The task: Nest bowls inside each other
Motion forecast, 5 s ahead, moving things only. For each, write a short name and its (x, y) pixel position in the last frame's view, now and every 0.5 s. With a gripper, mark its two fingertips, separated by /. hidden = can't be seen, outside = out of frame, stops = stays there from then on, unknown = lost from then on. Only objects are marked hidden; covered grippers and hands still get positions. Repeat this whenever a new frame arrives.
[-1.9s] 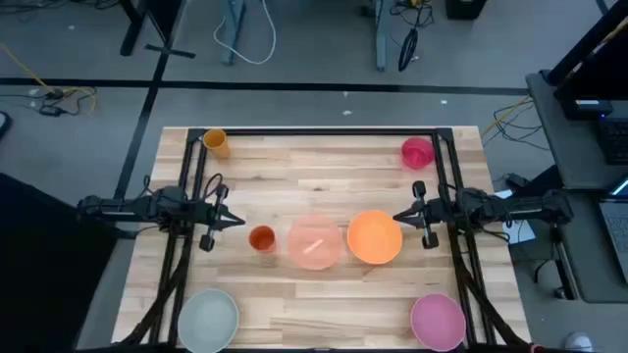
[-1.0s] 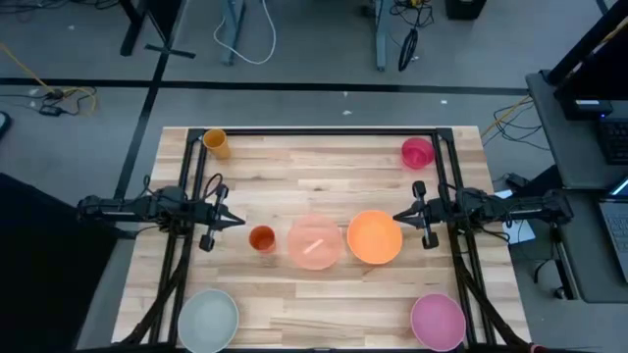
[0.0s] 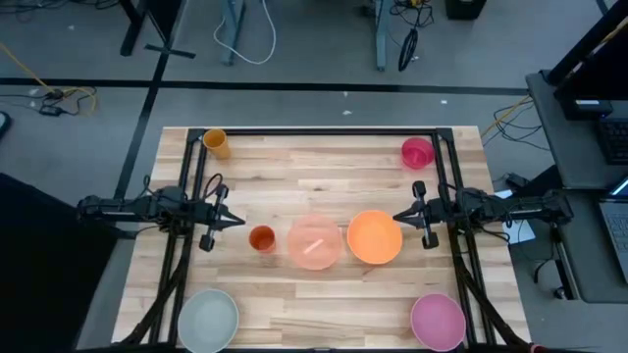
robot's left gripper: (245, 224)/(245, 224) (245, 224)/(245, 224) (245, 224)/(245, 224) (245, 224)/(245, 224) (245, 224)/(245, 224) (245, 223)/(245, 223) (246, 221)/(246, 221) (246, 221)/(246, 221) (247, 215)/(247, 215) (247, 215)/(247, 215) (239, 204)/(239, 204)
robot's right gripper: (393, 218)/(393, 218) (393, 218)/(393, 218) (393, 218)/(393, 218) (393, 218)/(393, 218) (393, 218)/(393, 218) (393, 218)/(393, 218) (393, 217)/(393, 217) (393, 218)/(393, 217) (393, 214)/(393, 214) (394, 208)/(394, 208) (391, 195)/(391, 195)

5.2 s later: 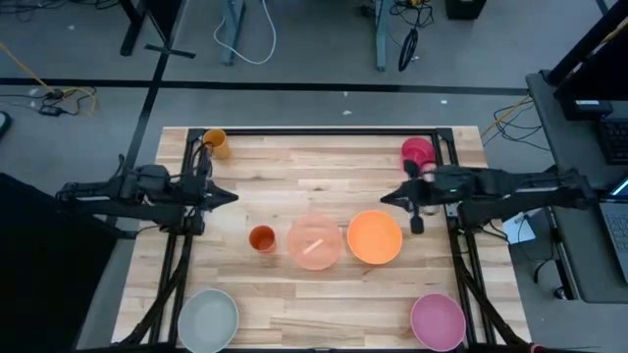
orange bowl: (375, 236) (375, 236) (375, 236) (375, 236) (372, 234) (351, 245) (321, 240) (323, 247) stops
robot's left gripper: (240, 198)/(240, 198) (265, 213)/(265, 213) (269, 214)/(269, 214) (267, 220)/(267, 220) (264, 227)/(264, 227) (252, 256)/(252, 256) (243, 265)/(243, 265) (241, 264)/(241, 264) (241, 260)/(241, 260) (223, 273)/(223, 273) (216, 287)/(216, 290)
robot's right gripper: (380, 201)/(380, 201) (386, 208)/(387, 206) (388, 219)/(389, 210) (384, 218)/(386, 210) (380, 211)/(380, 211) (349, 216)/(349, 216) (319, 213)/(319, 213) (317, 221)/(317, 221) (315, 220)/(314, 214) (312, 225)/(310, 217) (312, 235)/(310, 227)

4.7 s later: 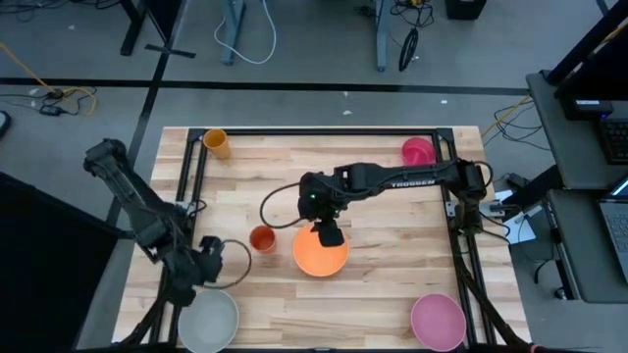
gray bowl: (208, 321) (208, 321) (209, 321) (212, 319) (222, 312) (236, 295) (250, 276) (277, 250) (300, 245) (315, 247) (318, 249)
robot's left gripper: (214, 283)/(214, 283) (216, 289)/(214, 298) (217, 281)/(215, 297) (220, 289)/(220, 290) (229, 281)/(229, 281) (248, 263)/(248, 263) (260, 244)/(260, 244) (284, 220)/(284, 220) (311, 212)/(311, 212) (329, 222)/(329, 222) (330, 222)/(328, 225)
robot's right gripper: (312, 230)/(310, 222) (312, 237)/(310, 228) (312, 237)/(309, 229) (319, 236)/(317, 228) (330, 229)/(329, 221) (343, 237)/(342, 229) (361, 221)/(361, 212) (406, 223)/(406, 213) (412, 251)/(412, 241) (416, 263)/(416, 254) (418, 266)/(418, 256)

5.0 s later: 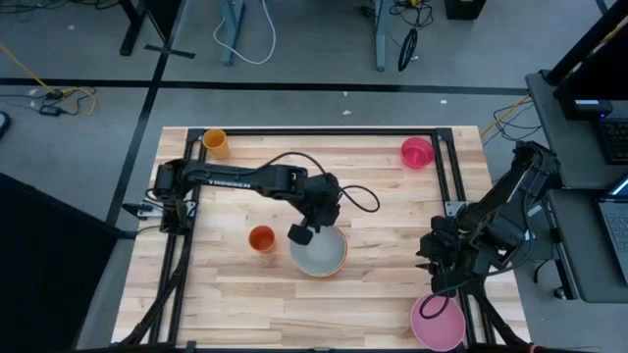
robot's left gripper: (330, 222)/(328, 225) (332, 222)/(328, 229) (329, 218)/(326, 223) (332, 226)/(331, 229) (333, 223)/(332, 226) (332, 225)/(331, 227) (334, 228)/(333, 231) (330, 226)/(329, 228) (332, 228)/(331, 229) (333, 225)/(332, 225) (302, 216)/(302, 216)
robot's right gripper: (418, 266)/(418, 256) (417, 267)/(417, 257) (416, 268)/(417, 258) (416, 269)/(416, 259) (416, 269)/(416, 259) (416, 269)/(416, 259) (415, 270)/(415, 260) (415, 270)/(415, 260) (415, 270)/(415, 261) (415, 269)/(415, 260) (432, 279)/(434, 268)

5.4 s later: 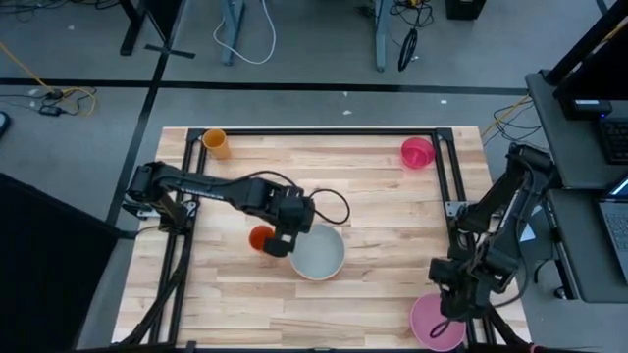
mauve pink bowl: (438, 322) (438, 322) (438, 323) (414, 307) (374, 263) (344, 252) (332, 253) (325, 249) stops
robot's left gripper: (297, 228)/(297, 228) (301, 230)/(301, 231) (303, 233)/(303, 233) (288, 231)/(288, 231) (275, 232)/(275, 232) (270, 224)/(270, 224) (265, 215)/(264, 215) stops
robot's right gripper: (442, 296)/(443, 285) (439, 305)/(441, 294) (435, 302)/(437, 295) (417, 282)/(417, 282) (375, 237)/(375, 236) (339, 226)/(339, 226) (325, 230)/(325, 230) (322, 230)/(321, 226) (321, 229)/(320, 223) (322, 223)/(322, 222) (326, 220)/(326, 219)

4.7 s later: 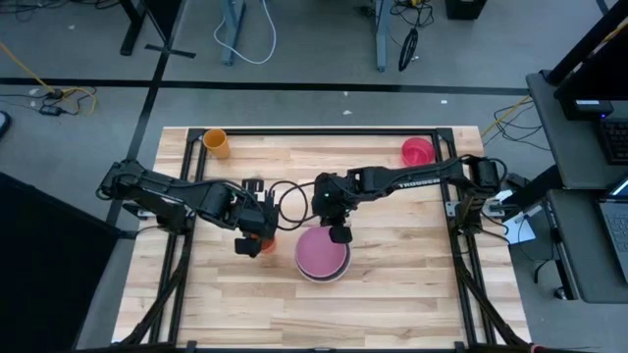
small magenta bowl: (417, 153) (417, 153) (417, 153) (417, 153) (417, 153) (417, 153) (418, 154) (407, 168) (372, 189) (345, 219) (328, 240)
robot's left gripper: (265, 215)/(265, 215) (267, 212)/(267, 212) (266, 215)/(266, 215) (266, 216)/(266, 216) (266, 216)/(266, 216) (267, 216)/(267, 216) (267, 216)/(267, 216) (260, 220)/(260, 220) (247, 222)/(247, 222) (249, 219)/(249, 219) (249, 218)/(249, 218)
robot's right gripper: (321, 225)/(321, 225) (344, 197)/(344, 196) (395, 156)/(397, 154) (406, 158)/(411, 153) (409, 170)/(414, 163) (409, 167)/(415, 161) (410, 166)/(411, 166) (401, 176)/(401, 176) (368, 209)/(368, 209) (345, 250)/(345, 250) (332, 259)/(332, 259)

